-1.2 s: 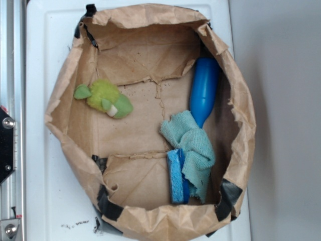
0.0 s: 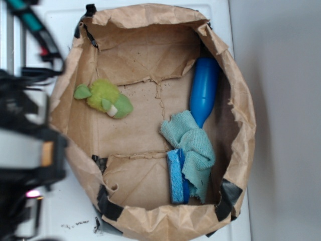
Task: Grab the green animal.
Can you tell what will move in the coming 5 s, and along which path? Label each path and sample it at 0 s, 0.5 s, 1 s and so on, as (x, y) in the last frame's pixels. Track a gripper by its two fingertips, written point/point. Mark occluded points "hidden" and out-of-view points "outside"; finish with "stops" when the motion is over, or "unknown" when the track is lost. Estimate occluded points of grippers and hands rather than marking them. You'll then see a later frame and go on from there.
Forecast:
black robot gripper: (53, 154)/(0, 151) (147, 97)/(85, 72) (155, 102)/(103, 77) (154, 107)/(109, 84) (139, 109)/(98, 88) (129, 109)/(92, 89) (126, 108)/(91, 89) (125, 108)/(94, 91) (120, 106)/(98, 94) (114, 105)/(95, 95) (111, 102)/(89, 91)

